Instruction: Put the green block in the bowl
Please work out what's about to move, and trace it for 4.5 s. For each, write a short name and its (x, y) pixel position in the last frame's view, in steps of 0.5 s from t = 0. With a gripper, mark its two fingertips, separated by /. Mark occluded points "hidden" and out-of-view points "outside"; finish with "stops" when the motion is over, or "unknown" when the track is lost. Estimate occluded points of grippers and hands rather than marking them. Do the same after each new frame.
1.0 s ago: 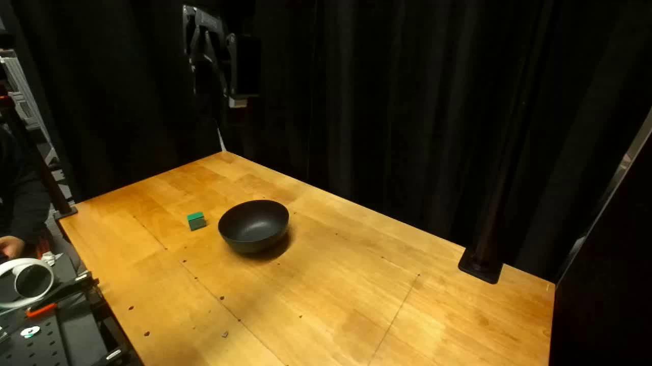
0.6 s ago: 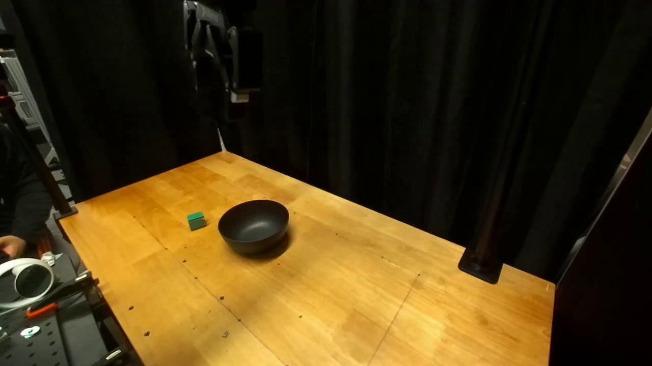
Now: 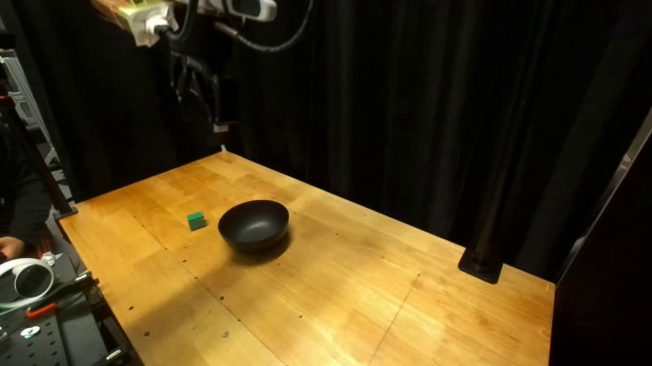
green block: (197, 221) (197, 221) (197, 221) (197, 221) (197, 221) (201, 226) (201, 219) (223, 223) (246, 227) (264, 231)
gripper: (216, 145)/(190, 123) (161, 175)/(137, 156) (159, 194)/(133, 183) (184, 215)/(160, 206) (211, 220)/(191, 213) (214, 229)/(206, 225) (216, 222)/(207, 219) (245, 184)/(237, 183) (260, 193)/(246, 191) (225, 176)/(204, 166)

